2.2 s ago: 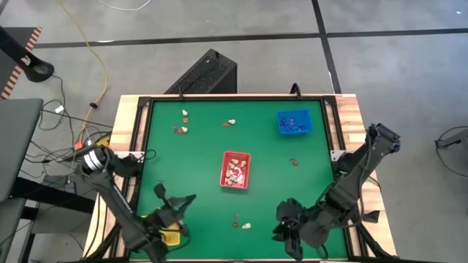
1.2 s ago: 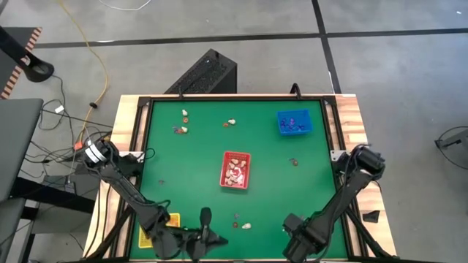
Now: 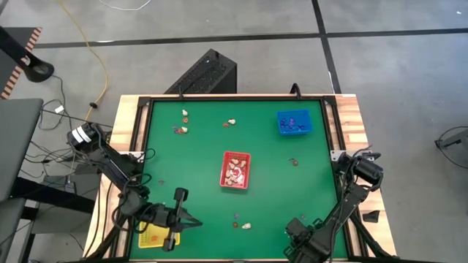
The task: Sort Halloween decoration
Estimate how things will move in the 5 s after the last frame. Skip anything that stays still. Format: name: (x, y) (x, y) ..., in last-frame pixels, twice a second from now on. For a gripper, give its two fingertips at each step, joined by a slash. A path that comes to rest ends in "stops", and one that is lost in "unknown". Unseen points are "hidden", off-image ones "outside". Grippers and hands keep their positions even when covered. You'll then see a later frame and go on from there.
robot's left gripper: (201, 225)/(201, 225) (202, 226)/(202, 226) (202, 226)/(202, 226) (203, 226)/(203, 226) (201, 228)/(201, 228) (188, 234)/(188, 234) (195, 219)/(195, 219) (198, 215)/(198, 215) stops
robot's right gripper: (300, 243)/(306, 237) (299, 242)/(305, 236) (300, 242)/(307, 236) (303, 241)/(307, 238) (303, 239)/(307, 235) (259, 236)/(262, 231) (233, 228)/(235, 224) (245, 234)/(246, 225) (236, 232)/(237, 222) stops

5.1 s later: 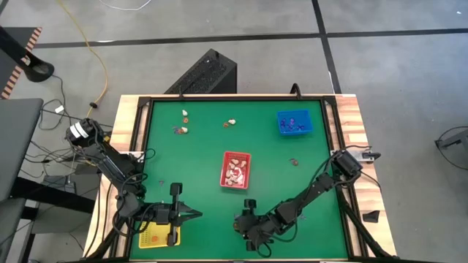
orange pumpkin: hidden hidden hidden hidden hidden hidden (198, 226) (178, 228) (158, 229) (155, 232) (155, 232)
robot's left gripper: (202, 215)/(202, 215) (202, 215)/(202, 215) (202, 215)/(202, 215) (202, 215)/(202, 215) (202, 215)/(202, 215) (202, 215)/(202, 215) (202, 212)/(202, 212) (202, 208)/(202, 208) (201, 206)/(201, 206) (187, 204)/(187, 204) (207, 193)/(207, 193)
robot's right gripper: (236, 230)/(236, 220) (236, 230)/(235, 220) (238, 230)/(236, 221) (236, 232)/(235, 222) (236, 229)/(235, 223) (227, 230)/(225, 223) (193, 231)/(192, 224) (168, 237)/(167, 230) (169, 235)/(167, 221) (209, 216)/(206, 203) (258, 179)/(255, 167)

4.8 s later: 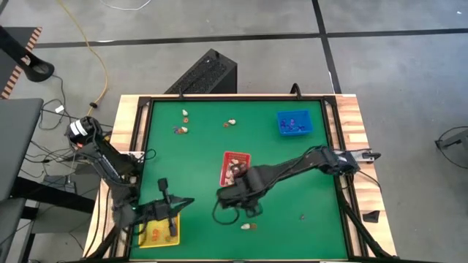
white skull: (184, 113) (184, 113) (184, 113) (184, 113) (184, 113) (184, 113) (185, 113) (188, 113) (200, 113) (235, 162) (239, 174)
robot's left gripper: (194, 199)/(194, 199) (219, 160)/(219, 160) (193, 116)/(193, 116) (185, 108)/(191, 111) (181, 109)/(189, 111) (182, 111)/(189, 113) (182, 112)/(189, 114) (186, 114)/(189, 115) (207, 112)/(209, 114) (234, 151)/(235, 154) (240, 166)/(240, 170)
robot's right gripper: (245, 196)/(241, 184) (257, 160)/(258, 148) (260, 156)/(262, 144) (260, 149)/(262, 136) stops

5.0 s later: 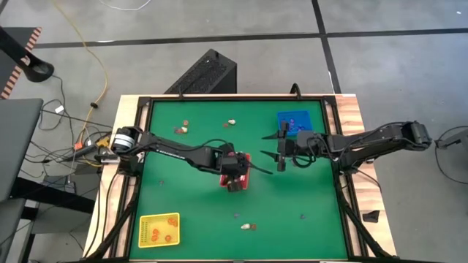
robot's left gripper: (240, 166)/(240, 170) (236, 161)/(237, 170) (203, 126)/(207, 134) (182, 112)/(189, 116) (184, 116)/(190, 120) (184, 122)/(191, 125) (185, 123)/(191, 126) (186, 120)/(188, 121) (190, 148)/(192, 150) (175, 215)/(175, 219) (162, 227)/(162, 233)
robot's right gripper: (261, 151)/(262, 138) (261, 151)/(262, 139) (261, 151)/(262, 139) (261, 151)/(262, 139) (261, 151)/(262, 139) (261, 152)/(262, 140) (261, 152)/(262, 140) (261, 152)/(262, 140) (261, 152)/(262, 140) (261, 152)/(262, 140) (259, 173)/(258, 159)

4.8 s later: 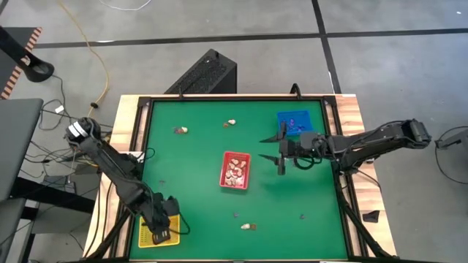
robot's left gripper: (166, 225)/(167, 229) (161, 223)/(162, 230) (186, 216)/(183, 225) (224, 207)/(220, 215) (220, 202)/(216, 211) (220, 200)/(216, 208) (219, 200)/(215, 208) (207, 192)/(203, 201) (203, 187)/(200, 196) stops
robot's right gripper: (259, 155)/(259, 142) (255, 197)/(253, 182) (278, 225)/(280, 211) (303, 224)/(309, 212) (303, 222)/(309, 212) (302, 223)/(308, 213) (298, 216)/(298, 216) (290, 204)/(290, 204) (280, 159)/(280, 159) (294, 120)/(295, 119) (295, 122)/(300, 118)

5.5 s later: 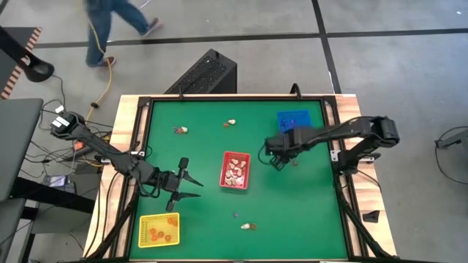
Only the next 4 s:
purple spider: (292, 159) hidden hidden hidden (291, 158) (285, 147) (284, 145) hidden hidden
robot's right gripper: (284, 154)/(290, 149) (292, 164)/(300, 157) (287, 163)/(295, 157) (290, 162)/(293, 159) (288, 158)/(289, 157) (286, 127)/(288, 125) (290, 126)/(292, 125) (283, 148)/(290, 144) (282, 145)/(289, 141)

